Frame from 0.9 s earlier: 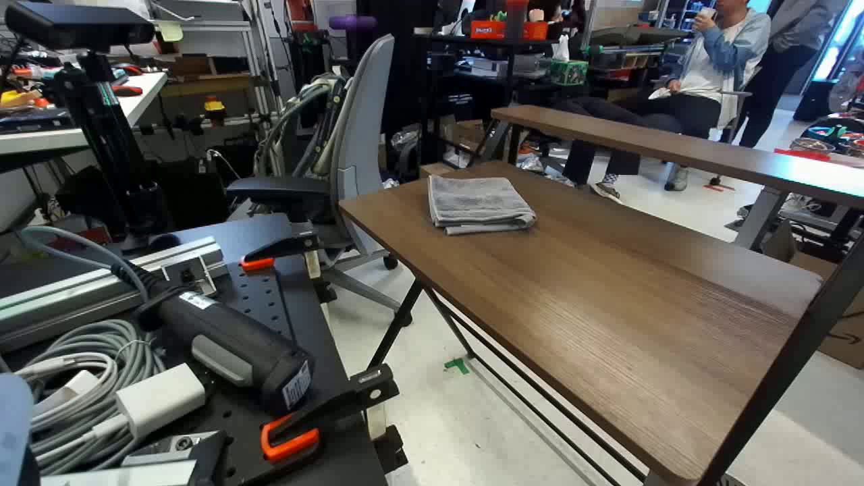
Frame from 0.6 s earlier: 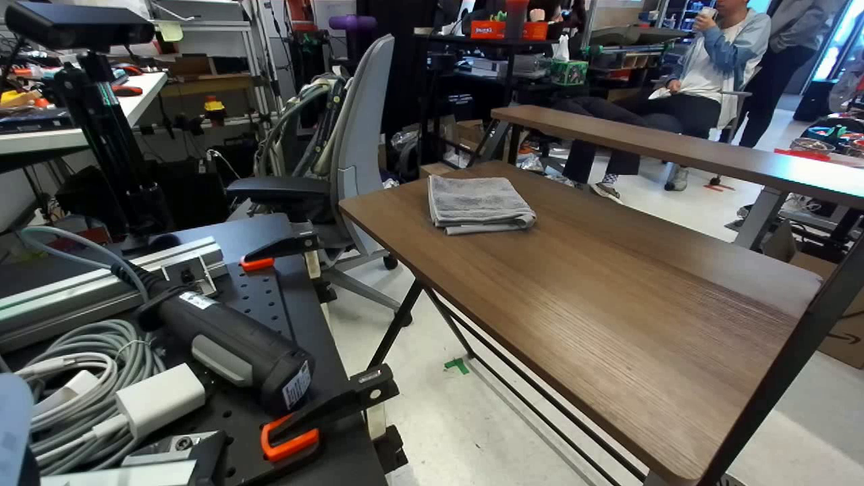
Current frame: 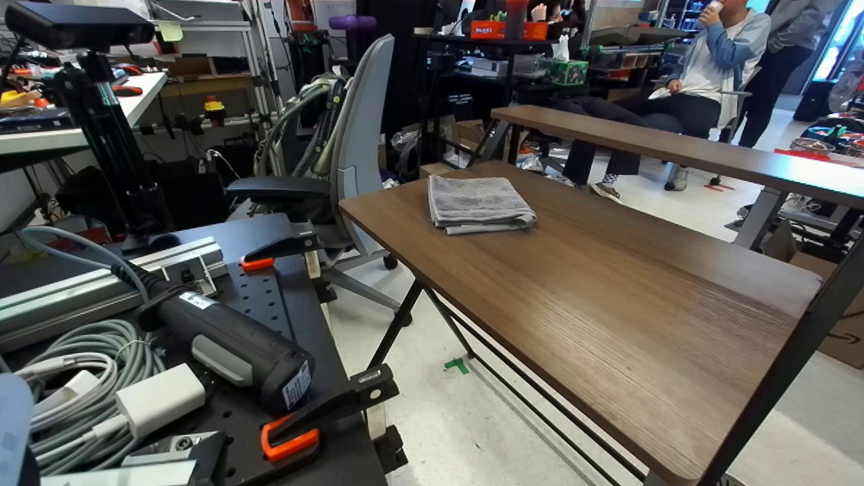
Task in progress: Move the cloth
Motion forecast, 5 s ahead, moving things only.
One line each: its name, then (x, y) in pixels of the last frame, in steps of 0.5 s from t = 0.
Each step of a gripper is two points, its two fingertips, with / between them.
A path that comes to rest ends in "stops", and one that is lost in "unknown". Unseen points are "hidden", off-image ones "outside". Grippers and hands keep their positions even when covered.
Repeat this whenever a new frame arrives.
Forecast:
gripper: outside outside (467, 79)/(445, 77) (495, 153)/(475, 131) (500, 156)/(480, 133) (500, 156)/(480, 133) (500, 157)/(480, 134) (473, 156)/(454, 138) (460, 165)/(442, 150) (465, 193)/(447, 178) (472, 207)/(454, 192)

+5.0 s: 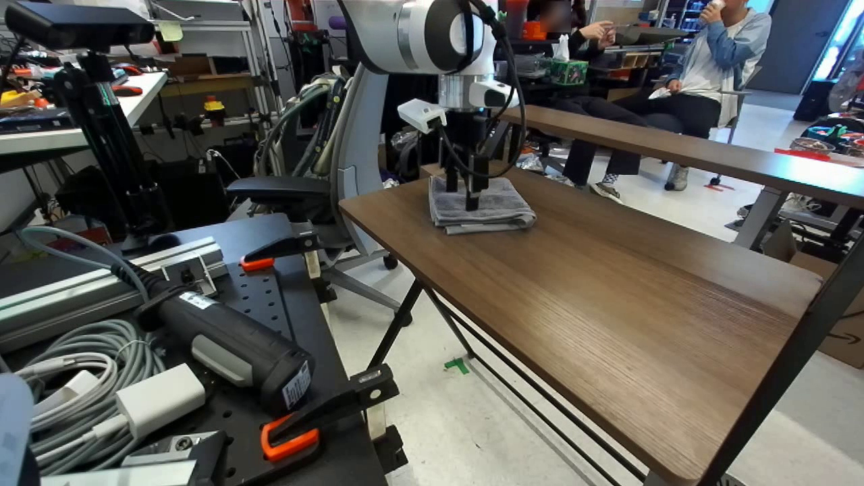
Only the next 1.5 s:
folded gray cloth: (479, 204) (488, 204) (528, 224) (567, 247)
gripper: (472, 207)/(454, 192) (481, 212)/(461, 195) (516, 236)/(495, 213) (568, 284)/(550, 250)

